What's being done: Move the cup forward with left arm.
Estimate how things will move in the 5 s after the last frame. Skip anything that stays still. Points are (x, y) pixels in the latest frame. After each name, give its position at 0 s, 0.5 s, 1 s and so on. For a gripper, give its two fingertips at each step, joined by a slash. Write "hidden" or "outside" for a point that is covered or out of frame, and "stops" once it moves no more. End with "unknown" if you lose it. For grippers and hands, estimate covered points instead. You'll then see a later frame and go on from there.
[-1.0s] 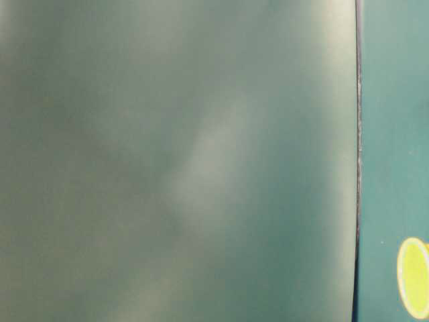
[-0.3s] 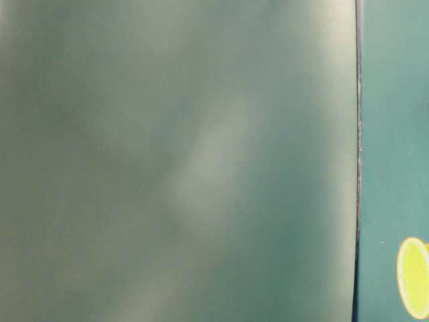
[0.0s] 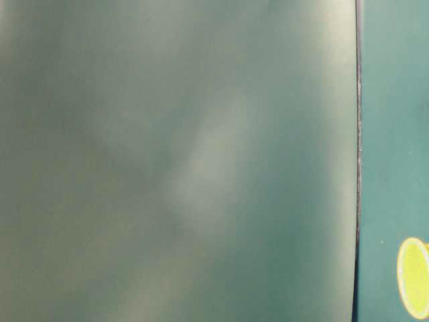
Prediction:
yellow plastic cup: (417, 278) (417, 278) (417, 278) (417, 278) (417, 278) (417, 276) (417, 264) (412, 261) (409, 279) (406, 296) (414, 311)
black robot gripper: outside outside outside (375, 313)/(382, 320) (410, 311)/(421, 319) (417, 293)/(426, 308) (418, 268)/(428, 301) (412, 268)/(427, 295) (405, 284)/(421, 307) (398, 301)/(414, 318) outside

